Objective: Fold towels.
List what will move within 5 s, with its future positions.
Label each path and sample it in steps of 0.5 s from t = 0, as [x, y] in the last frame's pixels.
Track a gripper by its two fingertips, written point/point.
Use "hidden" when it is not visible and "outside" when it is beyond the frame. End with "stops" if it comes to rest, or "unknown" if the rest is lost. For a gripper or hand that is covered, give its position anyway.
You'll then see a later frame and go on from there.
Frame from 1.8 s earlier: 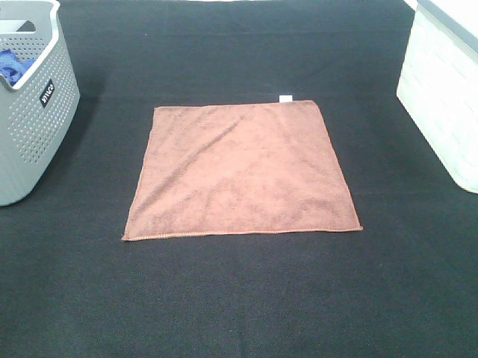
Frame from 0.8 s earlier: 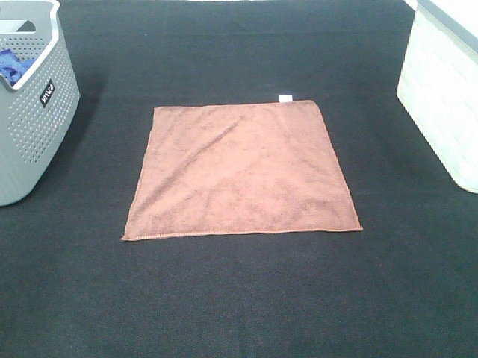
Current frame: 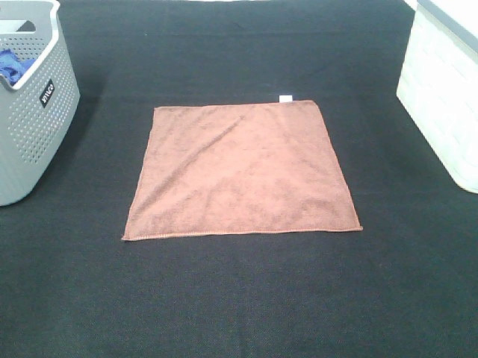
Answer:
left gripper: outside outside outside outside outside [27, 184]/[6, 210] [82, 205]/[55, 232] [119, 193]/[102, 220] [149, 185]/[132, 207] [182, 190]/[167, 204] [192, 196]/[186, 204]
right gripper: outside outside outside outside outside [417, 173]/[422, 187] [369, 164]/[400, 181] [347, 170]/[383, 190] [344, 180]/[378, 200] [326, 191]/[348, 202] [321, 203]/[328, 207]

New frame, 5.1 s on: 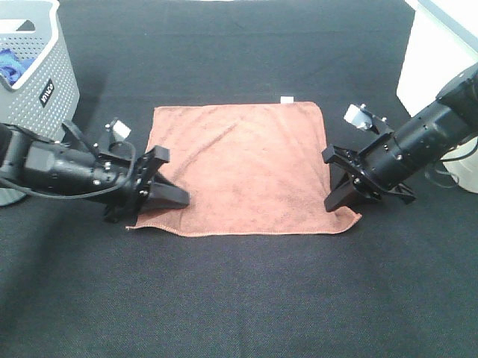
orange towel: [240, 172] [241, 174] [240, 174] [240, 175] [240, 174] [244, 177] [241, 187] [240, 172] [239, 157] [239, 150] [238, 153]
left gripper: [189, 198]/[186, 204] [177, 208]/[172, 216] [184, 186]/[153, 209] [161, 192]/[125, 207] [163, 203]/[137, 217] [157, 220]/[153, 223] [137, 235]/[133, 238] [144, 192]/[139, 196] [150, 150]/[146, 154] [155, 129]/[143, 133] [160, 132]/[130, 137]
right gripper: [326, 207]/[329, 210] [330, 207]/[334, 211] [330, 207]/[334, 211] [330, 207]/[334, 211] [331, 207]/[334, 211] [333, 211]/[337, 215] [339, 222]/[343, 226] [330, 182]/[334, 187] [321, 143]/[325, 147] [321, 124]/[334, 129] [331, 129]/[365, 134]

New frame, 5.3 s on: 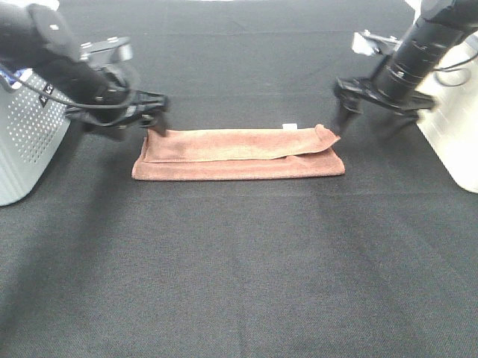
orange towel: [238, 154] [236, 153] [235, 152] [228, 148] [190, 131] [219, 141] [240, 149] [241, 149] [243, 149] [248, 150] [253, 150]
left gripper: [164, 133]/[122, 139] [159, 135]/[130, 139] [155, 136]/[139, 140] [148, 131]/[143, 135] [140, 61]/[133, 66] [225, 91]/[210, 101] [285, 107]/[260, 121] [255, 86]/[223, 100] [206, 73]/[172, 81] [203, 74]/[169, 81] [201, 74]/[165, 81]
right gripper: [338, 133]/[385, 138] [339, 134]/[386, 139] [341, 136]/[387, 140] [343, 137]/[388, 141] [341, 137]/[388, 141] [338, 135]/[384, 141] [328, 130]/[374, 139] [280, 110]/[323, 128] [226, 90]/[259, 116] [251, 98]/[283, 120] [276, 106]/[306, 123]

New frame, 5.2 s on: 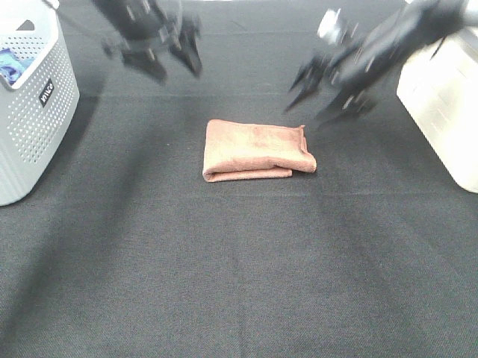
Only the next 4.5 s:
left gripper: [199, 75]/[164, 81] [179, 12]/[142, 16] outside outside outside outside outside outside outside outside
right gripper: [286, 109]/[316, 125] [317, 72]/[361, 84] outside outside outside outside outside outside outside outside

